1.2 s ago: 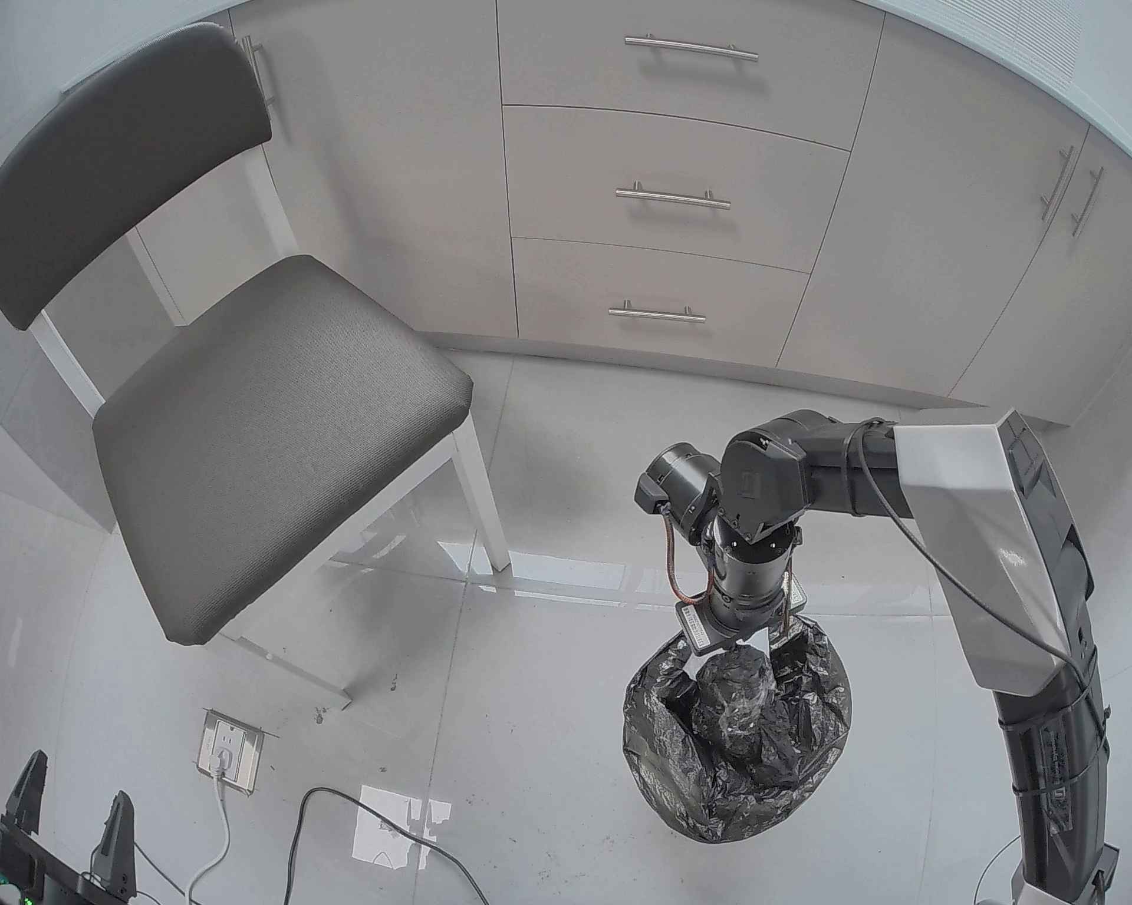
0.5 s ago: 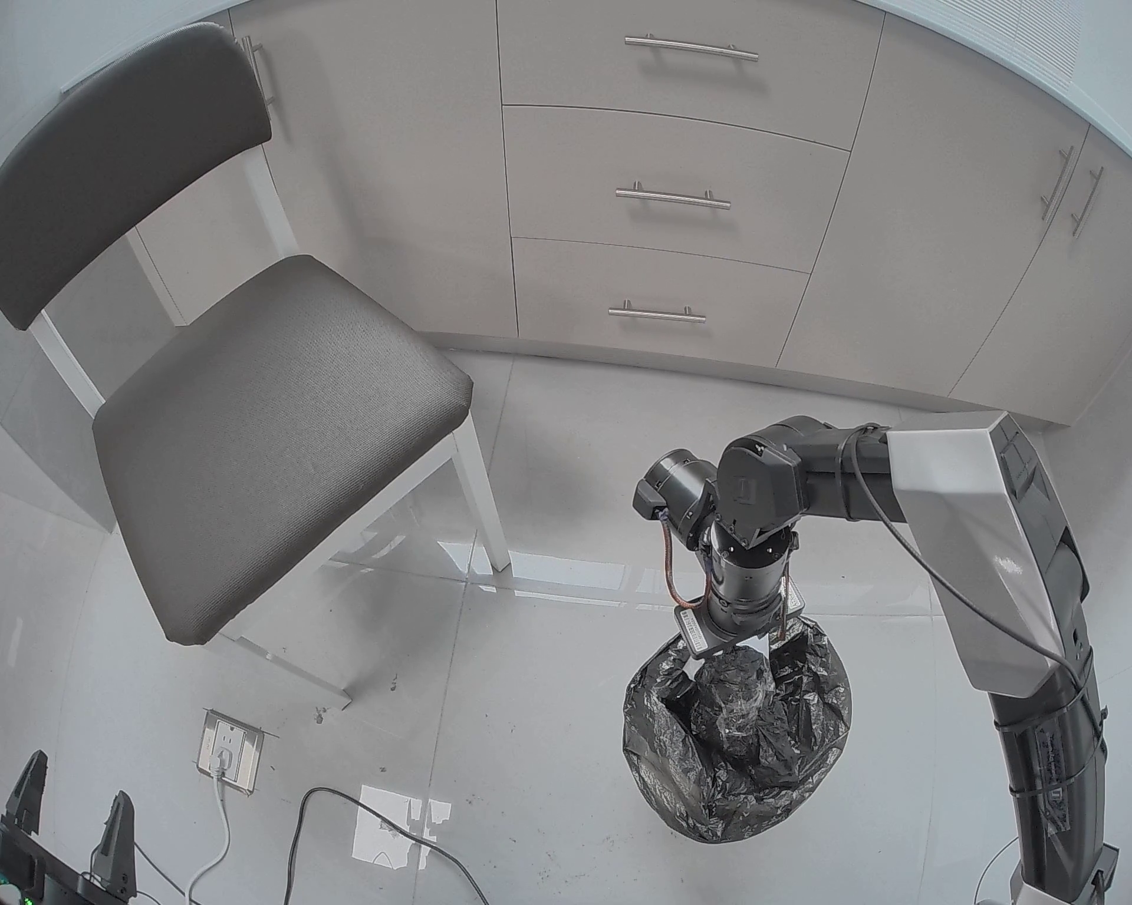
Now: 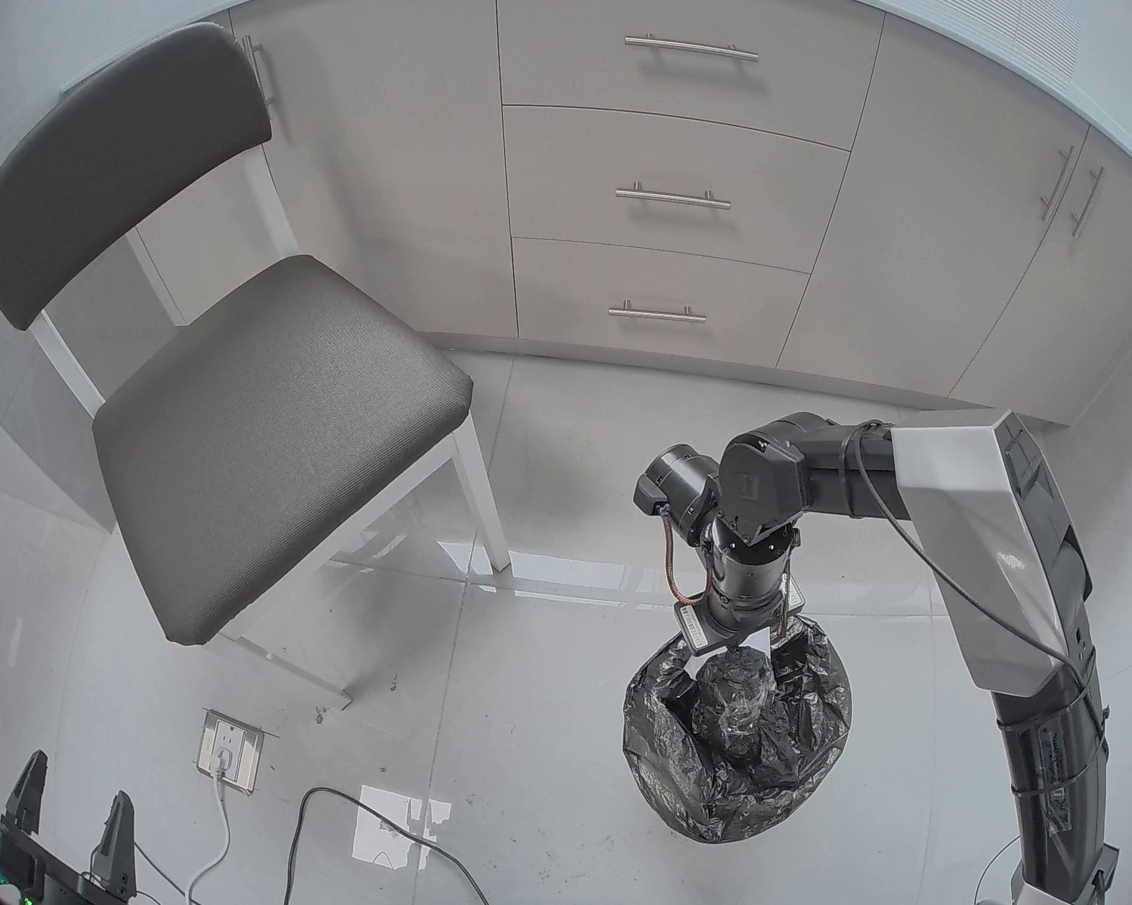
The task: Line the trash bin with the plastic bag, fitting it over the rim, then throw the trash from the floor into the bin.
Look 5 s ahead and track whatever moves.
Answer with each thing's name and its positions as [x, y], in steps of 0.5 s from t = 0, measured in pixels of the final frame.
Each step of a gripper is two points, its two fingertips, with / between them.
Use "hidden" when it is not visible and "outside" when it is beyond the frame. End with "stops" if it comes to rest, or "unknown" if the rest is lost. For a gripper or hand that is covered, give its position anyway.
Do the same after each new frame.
crumpled black plastic bundle: [734, 700] [734, 700] [734, 700] [736, 700] [742, 706] [747, 723] [748, 726] [748, 726] [748, 732] [746, 746] [738, 746]
robot's right gripper: [731, 640]/[735, 638] [681, 659]/[768, 624] [706, 647]/[711, 645] [719, 656]/[723, 654] [734, 670]/[737, 668] [727, 691]/[730, 689] [727, 677]/[731, 675] [761, 652]/[765, 651] [755, 679]/[758, 678] [737, 698]/[740, 698] [745, 707]/[748, 706]

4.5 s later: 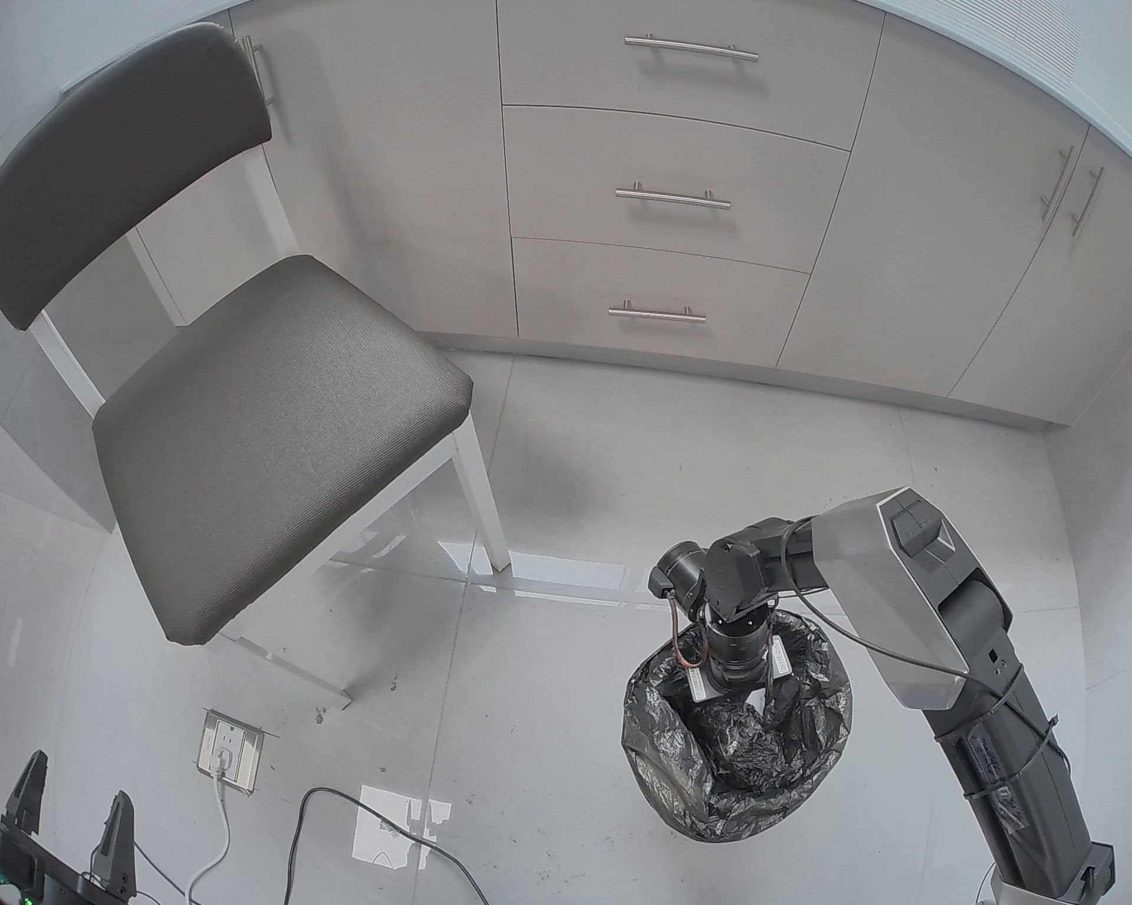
robot's right gripper: [737, 698]/[740, 698] [745, 707]/[748, 706] [750, 697]/[753, 696] [819, 615]/[822, 613] [1005, 495]/[1009, 493] outside outside outside outside outside [1103, 739]/[1106, 737]

